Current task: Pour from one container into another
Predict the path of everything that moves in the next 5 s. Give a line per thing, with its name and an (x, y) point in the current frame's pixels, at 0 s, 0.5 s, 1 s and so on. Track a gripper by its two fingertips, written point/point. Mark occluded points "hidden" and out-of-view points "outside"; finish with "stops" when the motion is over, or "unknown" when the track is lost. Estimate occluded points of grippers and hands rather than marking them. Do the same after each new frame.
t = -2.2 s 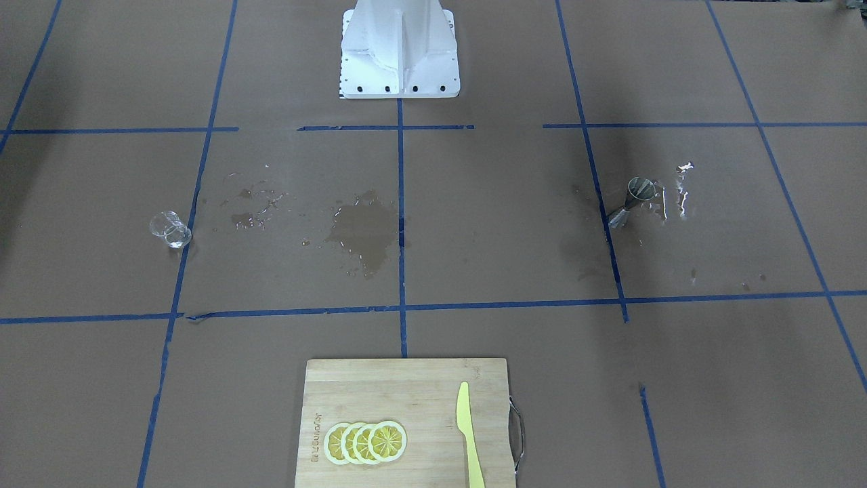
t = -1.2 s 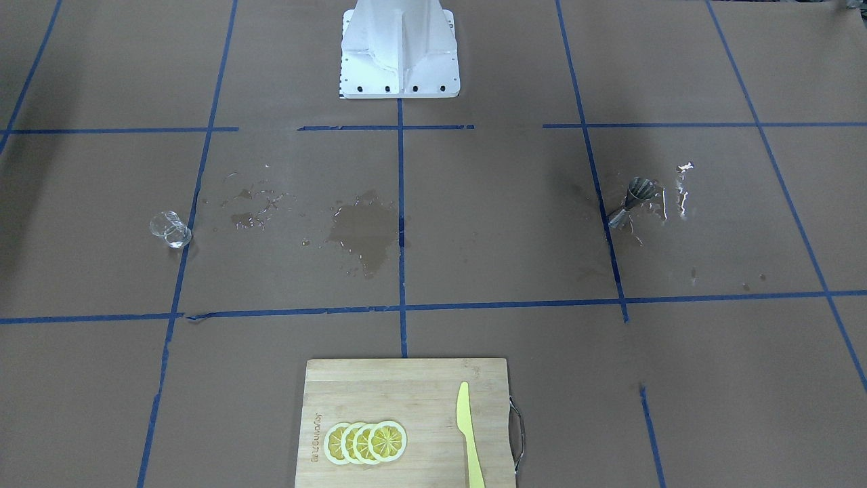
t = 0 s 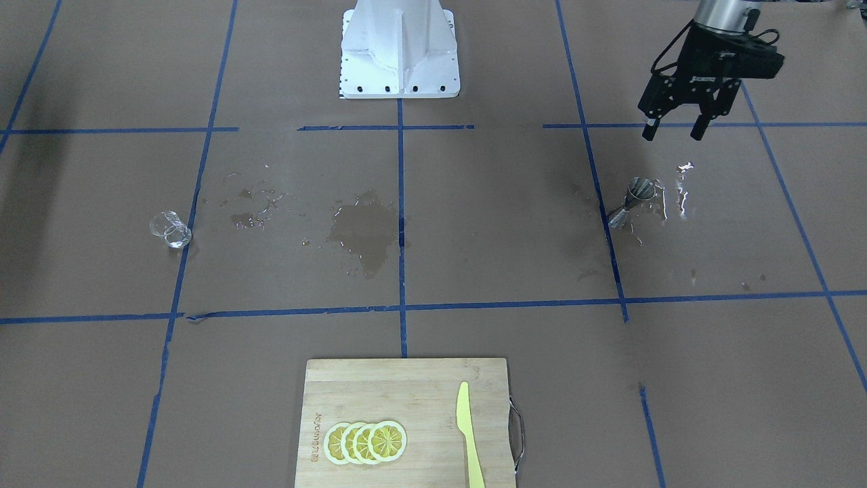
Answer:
steel jigger: (633, 201) (633, 201) (633, 201) (633, 201) (633, 201) (633, 201) (633, 200) (634, 200) (634, 195) (633, 188) (625, 181)
robot's left gripper: (694, 139)/(648, 139) (652, 148)/(611, 152) (652, 171)/(611, 177) (651, 189)/(611, 197) (661, 198)/(620, 207) (659, 207)/(619, 217) (653, 210)/(614, 219) (649, 217)/(625, 223) (642, 220)/(632, 222) (635, 213)/(626, 214) (625, 205)/(615, 207)
robot's right gripper: outside outside outside (39, 106)/outside (89, 117)/(39, 113) (104, 116)/(55, 113) (105, 113)/(56, 110) (111, 112)/(62, 109) (116, 111)/(67, 108) (119, 117)/(67, 114) (137, 128)/(84, 125)

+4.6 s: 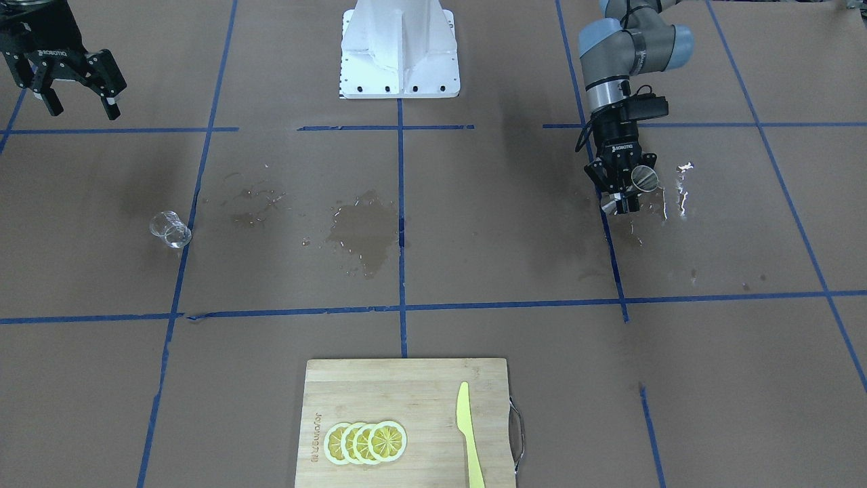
steel jigger: (633, 187) (624, 180) (617, 175) (613, 177) (608, 176) (602, 174) (596, 171) (592, 169) stops
robot's left gripper: (633, 211)/(624, 213) (623, 205)/(613, 206) (616, 202)/(606, 203) (614, 203)/(604, 203) (607, 206)/(597, 206) (606, 205)/(596, 206) (592, 199)/(582, 199) (588, 196)/(577, 195) stops
robot's right gripper: (120, 119)/(68, 116) (140, 131)/(86, 128) (157, 159)/(106, 162) (180, 187)/(128, 189) (199, 205)/(149, 207) (201, 211)/(150, 212) (196, 227)/(144, 227) (196, 231)/(145, 231) (206, 234)/(155, 234) stops

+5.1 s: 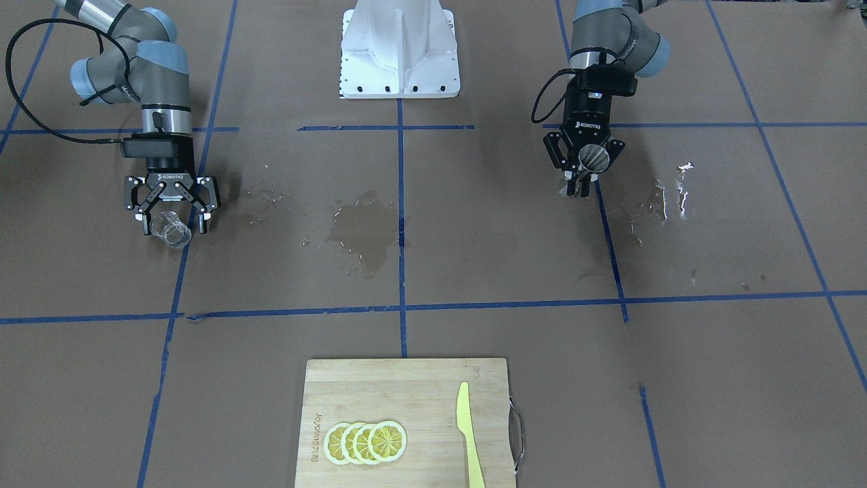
steel jigger: (588, 167) (588, 167) (588, 167) (569, 163) (532, 155) (495, 147) (443, 137) (404, 135) (400, 150) (396, 165) (389, 167)
clear glass measuring cup: (171, 230) (171, 230) (170, 230) (175, 225) (187, 214) (199, 204) (239, 188) (277, 175) (292, 167) (307, 160) (315, 160)
robot's left gripper: (583, 196)/(572, 195) (583, 196)/(572, 195) (583, 197)/(572, 195) (583, 198)/(572, 196) (574, 196)/(563, 194) (501, 184)/(490, 180) (418, 159)/(409, 153) (403, 166)/(395, 159) (404, 187)/(396, 180) (399, 192)/(391, 185) (385, 197)/(377, 190)
robot's right gripper: (206, 234)/(156, 234) (203, 234)/(154, 235) (195, 240)/(156, 240) (188, 245)/(161, 245) (193, 236)/(164, 239) (217, 217)/(186, 223) (276, 209)/(247, 218) (298, 183)/(269, 193) (306, 178)/(279, 187) (325, 173)/(300, 182) (337, 167)/(314, 177)

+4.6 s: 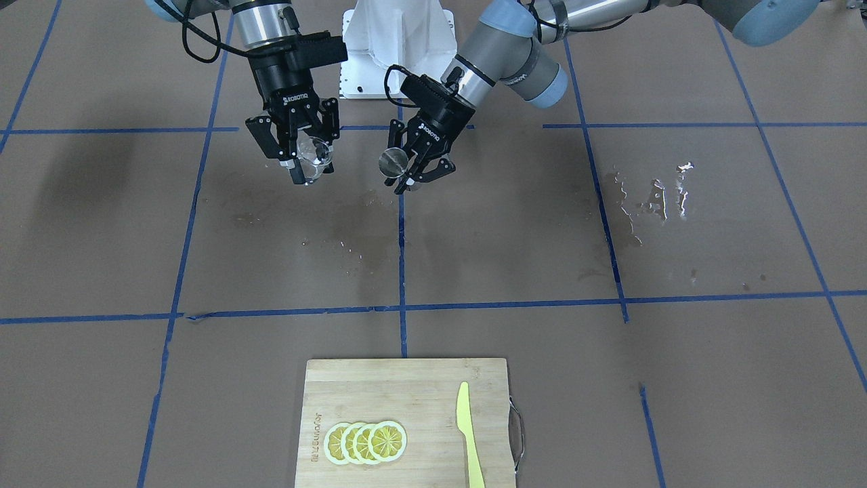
steel jigger: (396, 167) (388, 167) (380, 168) stops
clear glass measuring cup: (309, 159) (316, 160) (323, 162) (327, 163) (330, 164) (332, 163) (335, 162) (337, 159) stops
robot's left gripper: (396, 192)/(389, 185) (384, 197)/(377, 190) (380, 195)/(373, 188) stops
robot's right gripper: (328, 171)/(304, 181) (338, 167)/(315, 177) (341, 171)/(319, 180) (339, 181)/(318, 189) (342, 179)/(322, 187) (351, 173)/(332, 180) (349, 173)/(332, 178) (350, 170)/(336, 173) (350, 167)/(339, 168) stops

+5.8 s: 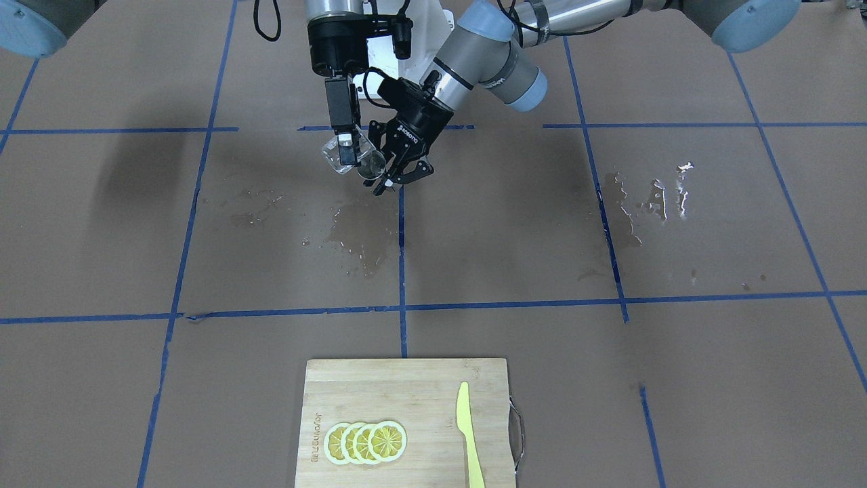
steel jigger: (374, 167) (374, 167) (374, 167) (374, 167) (374, 167) (374, 166) (375, 165) (378, 165) (413, 174) (448, 184) (484, 194)
clear glass measuring cup: (344, 152) (343, 152) (344, 150) (348, 147) (352, 143) (345, 145) (329, 152) (312, 159) (279, 166) (246, 173) (214, 180)
robot's left gripper: (376, 193)/(369, 186) (376, 193)/(369, 186) (376, 193)/(368, 186) (376, 193)/(368, 186) (376, 193)/(369, 186) (376, 192)/(369, 185) (376, 191)/(369, 184) (376, 189)/(368, 182) (376, 189)/(369, 182) (393, 191)/(384, 184) (469, 216)/(459, 211)
robot's right gripper: (354, 164)/(350, 161) (350, 167)/(348, 163) (351, 165)/(349, 160) (354, 159)/(353, 153) (357, 157)/(356, 150) (361, 154)/(358, 146) (353, 158)/(345, 151) (326, 175)/(306, 171) (298, 181)/(266, 181) (268, 185)/(234, 189) (239, 196)/(207, 200)

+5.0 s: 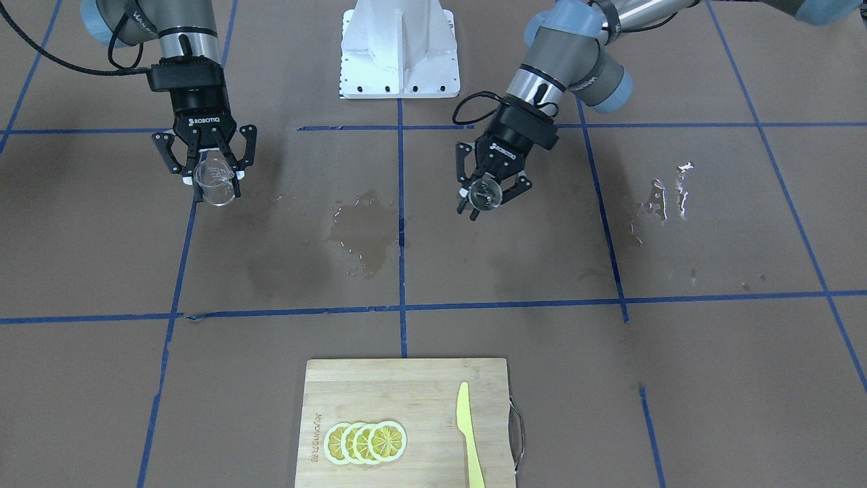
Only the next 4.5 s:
steel jigger: (482, 194) (568, 195) (613, 194) (654, 193) (676, 192) (668, 189) (660, 187) (650, 188) (640, 191) (635, 195)
clear glass measuring cup: (214, 180) (203, 184) (179, 200) (154, 217) (141, 227) (150, 224) (158, 222) stops
robot's left gripper: (467, 216)/(457, 210) (577, 221)/(565, 218) (640, 226)/(628, 225) (681, 222)/(671, 223) (681, 218)/(672, 218) (678, 214)/(668, 214) (660, 214)/(650, 215) (651, 215)/(641, 216) (642, 217)/(633, 218) (640, 218)/(631, 219)
robot's right gripper: (240, 195)/(207, 199) (218, 204)/(191, 206) (183, 227)/(157, 225) (159, 246)/(135, 246) (165, 243)/(139, 243) (180, 236)/(154, 237) stops

